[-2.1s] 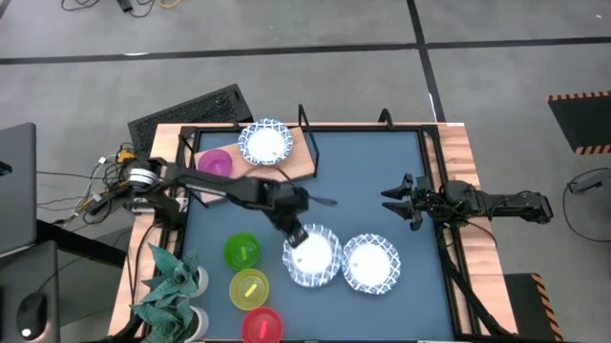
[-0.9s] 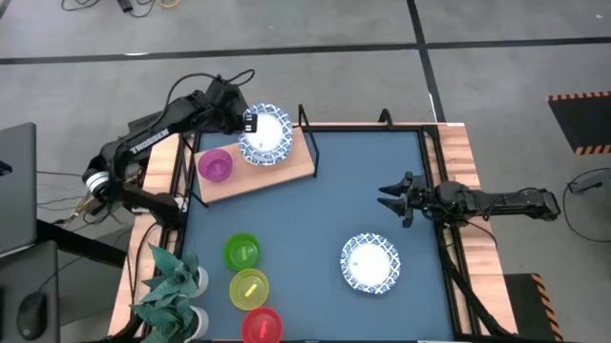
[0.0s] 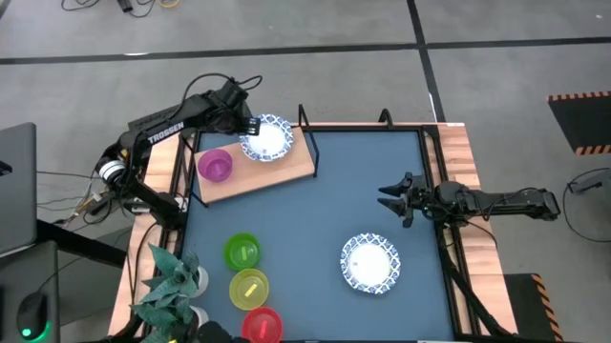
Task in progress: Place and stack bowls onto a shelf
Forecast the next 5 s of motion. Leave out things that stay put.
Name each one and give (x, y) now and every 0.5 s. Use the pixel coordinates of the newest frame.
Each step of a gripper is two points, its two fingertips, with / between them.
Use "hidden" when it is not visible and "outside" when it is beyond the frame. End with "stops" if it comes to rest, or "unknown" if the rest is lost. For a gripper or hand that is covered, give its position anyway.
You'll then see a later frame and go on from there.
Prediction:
blue patterned white bowl: (370, 263) (370, 263) (370, 263) (370, 263) (370, 263) (370, 263) (364, 266) (349, 241) (316, 196) (279, 147) (265, 130)
robot's left gripper: (240, 129)/(246, 130) (264, 132)/(272, 134) (312, 187)/(315, 195) (335, 216)/(341, 227) (348, 233)/(356, 245) (349, 242)/(356, 252) (348, 249)/(348, 249) (336, 227)/(336, 227) (280, 134)/(280, 134) (245, 115)/(245, 115) (246, 126)/(246, 126)

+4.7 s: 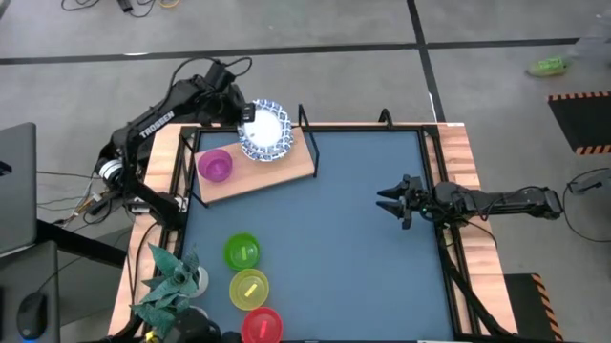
blue patterned white bowl: (265, 138) (266, 139) (266, 139) (266, 139) (266, 139) (266, 139) (265, 139) (264, 140) (270, 143) (278, 147) (286, 151)
blue patterned white bowl: (264, 128) (265, 131) (266, 135) (266, 137) (266, 137) (266, 137) (265, 138) (264, 138) (270, 141) (278, 146) (286, 150)
blue patterned white bowl: (266, 140) (266, 140) (266, 140) (266, 140) (266, 140) (266, 140) (265, 140) (264, 141) (270, 144) (278, 148) (286, 152)
robot's left gripper: (244, 123)/(244, 123) (246, 129)/(246, 129) (245, 128)/(250, 127) (238, 126)/(246, 127) (251, 124)/(254, 125) (249, 132)/(249, 132) (244, 139)/(244, 139) (236, 112)/(236, 112) (247, 124)/(247, 124) (261, 136)/(261, 136) (260, 141)/(260, 141)

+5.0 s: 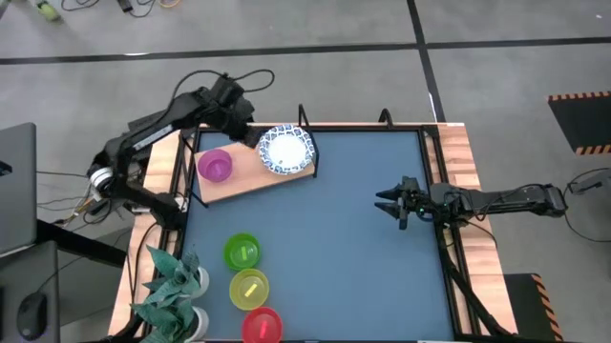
green plastic bowl: (243, 252) (243, 252) (243, 252) (243, 252) (246, 246) (258, 228) (273, 207) (253, 164) (228, 151) (219, 145) (216, 153)
robot's left gripper: (260, 141)/(260, 141) (270, 194)/(271, 202) (254, 223)/(253, 232) (244, 231)/(243, 240) (247, 230)/(247, 230) (257, 218)/(257, 218) (268, 191)/(268, 191) (244, 152)/(244, 152) (217, 141)/(217, 141) (206, 134)/(206, 134) (203, 145)/(203, 145)

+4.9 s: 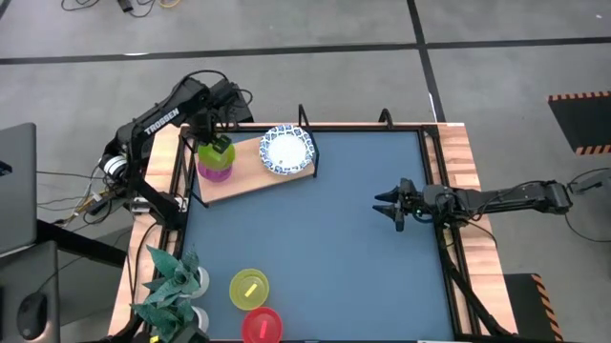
green plastic bowl: (216, 152) (216, 154) (219, 157) (220, 158) (218, 163) stops
robot's left gripper: (204, 145)/(204, 145) (205, 148)/(205, 148) (206, 151)/(206, 151) (207, 150)/(207, 150) (202, 147)/(210, 152) (207, 152)/(211, 154) (207, 156)/(207, 157) (210, 157)/(210, 157) (202, 141)/(202, 141) (205, 150)/(205, 150) (222, 162)/(222, 162)

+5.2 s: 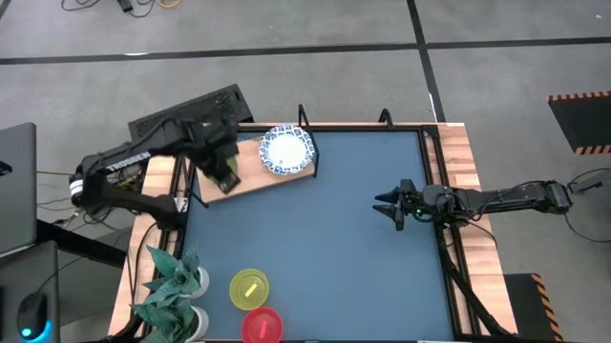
yellow plastic bowl: (249, 289) (249, 289) (249, 289) (248, 285) (247, 279) (247, 229) (241, 183) (228, 160) (219, 151) (217, 155) (218, 157)
robot's left gripper: (231, 179)/(231, 179) (254, 229)/(254, 238) (251, 264)/(248, 277) (245, 268)/(243, 279) (244, 271)/(244, 271) (249, 223)/(249, 223) (225, 170)/(225, 170) (219, 146)/(219, 146) (214, 140)/(214, 140) (210, 147)/(210, 147) (213, 145)/(213, 145)

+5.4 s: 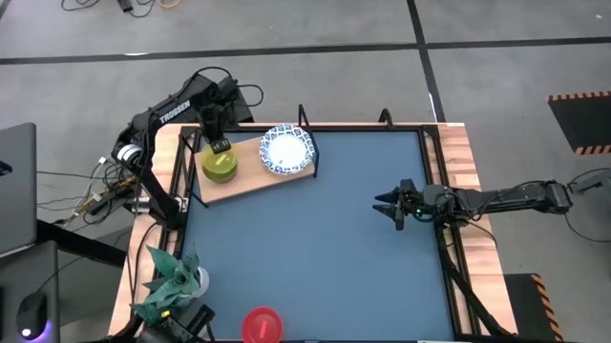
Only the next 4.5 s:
robot's left gripper: (213, 147)/(213, 147) (214, 146)/(214, 146) (215, 145)/(215, 145) (210, 146)/(210, 146) (210, 146)/(210, 146) (211, 149)/(211, 149) (216, 152)/(216, 152) (217, 148)/(220, 154) (243, 168)/(245, 171) (250, 232)/(250, 239)

